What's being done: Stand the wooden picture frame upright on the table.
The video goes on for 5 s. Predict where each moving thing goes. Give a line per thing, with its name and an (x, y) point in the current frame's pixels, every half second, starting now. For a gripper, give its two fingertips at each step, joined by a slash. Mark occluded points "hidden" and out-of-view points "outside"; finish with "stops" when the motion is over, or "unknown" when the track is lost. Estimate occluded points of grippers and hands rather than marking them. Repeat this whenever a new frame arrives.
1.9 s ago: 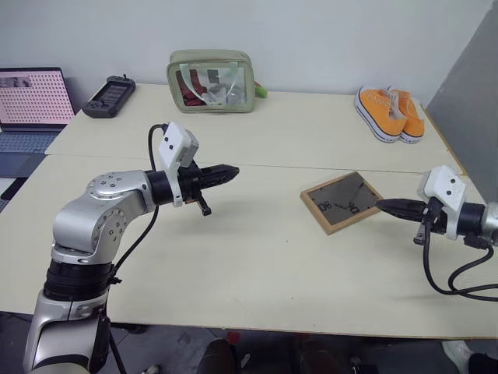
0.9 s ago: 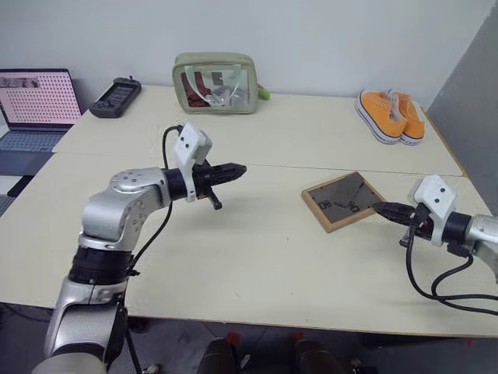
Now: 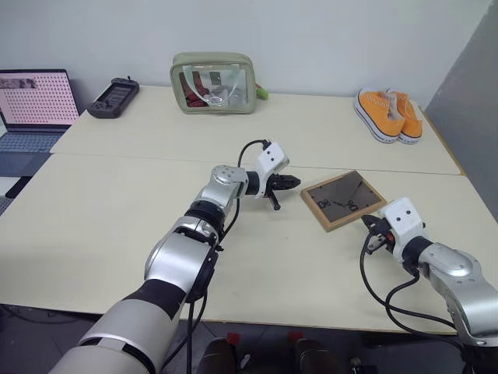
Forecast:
wooden picture frame: (343, 201) (343, 201) (336, 198) (313, 192) (293, 190) (285, 190) (289, 193) (290, 206) (294, 209) (296, 214) (296, 217)
left gripper: (300, 182)/(299, 180) (289, 170)/(287, 167) (289, 153)/(287, 151) (273, 151)/(272, 148) (243, 176)/(242, 174) (260, 199)/(258, 197) (265, 205)/(263, 202) (262, 217)/(261, 215) (255, 207)/(253, 204) (262, 213)/(260, 211) (261, 224)/(260, 224)
right gripper: (361, 217)/(363, 216) (368, 214)/(370, 212) (368, 200)/(370, 199) (341, 188)/(343, 186) (317, 192)/(320, 190) (309, 197)/(311, 195) (314, 199)/(316, 197) (316, 205)/(319, 204) (322, 200)/(324, 198) (321, 205)/(324, 203) (334, 213)/(336, 211)

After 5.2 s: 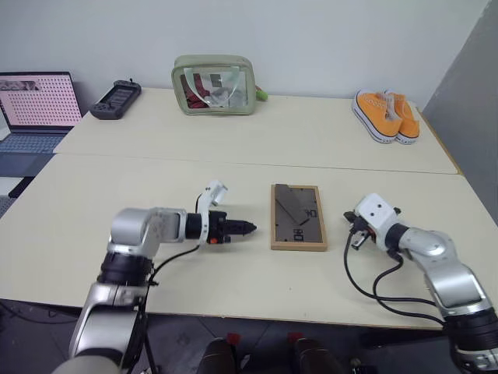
wooden picture frame: (296, 217) (296, 217) (296, 217) (292, 216) (282, 213) (279, 210) (282, 208) (275, 182) (283, 138) (288, 145) (292, 147)
left gripper: (257, 228)/(255, 228) (258, 218)/(256, 219) (270, 222)/(264, 226) (278, 227)/(270, 232) (280, 227)/(272, 232) (279, 225)/(273, 229) (275, 221)/(272, 224) (269, 199)/(266, 201) (272, 173)/(268, 176) (275, 179)/(271, 182) (278, 181)/(274, 184)
right gripper: (343, 215)/(345, 213) (345, 218)/(348, 216) (337, 221)/(339, 219) (320, 222)/(322, 221) (308, 223)/(310, 221) (309, 223)/(312, 221) (318, 224)/(321, 223) (328, 224)/(330, 221) (342, 157)/(350, 150) (300, 119)/(319, 108) (291, 122)/(309, 114)

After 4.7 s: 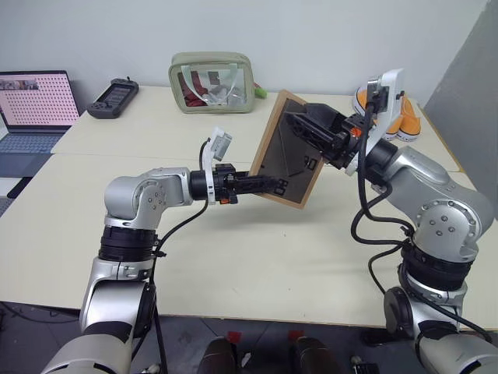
wooden picture frame: (293, 148) (292, 146) (284, 137) (294, 126) (286, 178) (286, 176) (290, 173) (291, 172) (289, 174) (284, 178) (282, 176)
left gripper: (279, 182)/(275, 185) (278, 180)/(274, 183) (273, 168)/(269, 171) (281, 159)/(277, 162) (268, 202)/(265, 204) (271, 200)/(267, 202) (274, 198)/(270, 201) (274, 198)/(270, 200) (274, 194)/(267, 200) (273, 190)/(264, 198) (245, 181)/(232, 177)
right gripper: (284, 115)/(303, 106) (295, 128)/(312, 119) (298, 129)/(316, 122) (319, 147)/(339, 136) (343, 178)/(352, 155) (329, 175)/(338, 154) (321, 174)/(324, 153) (320, 171)/(321, 152) (321, 167)/(321, 153) (317, 170)/(317, 157) (314, 173)/(315, 160)

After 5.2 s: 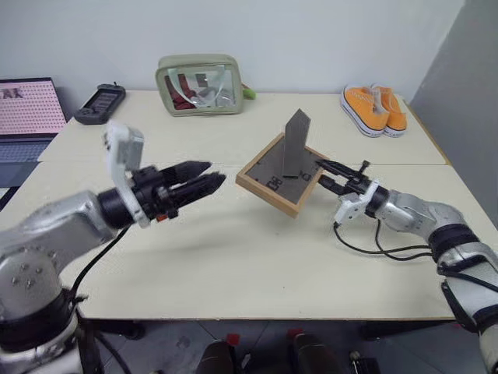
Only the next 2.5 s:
wooden picture frame: (282, 173) (265, 143) (272, 173) (277, 173) (284, 172) (286, 172)
left gripper: (226, 176)/(211, 164) (210, 222)/(191, 207) (205, 215)/(186, 200) (203, 206)/(184, 192) (210, 200)/(191, 186) (216, 197)/(197, 183)
right gripper: (313, 175)/(315, 161) (279, 181)/(289, 171) (276, 206)/(286, 198) (276, 208)/(286, 200) (287, 215)/(299, 204) (305, 222)/(319, 206)

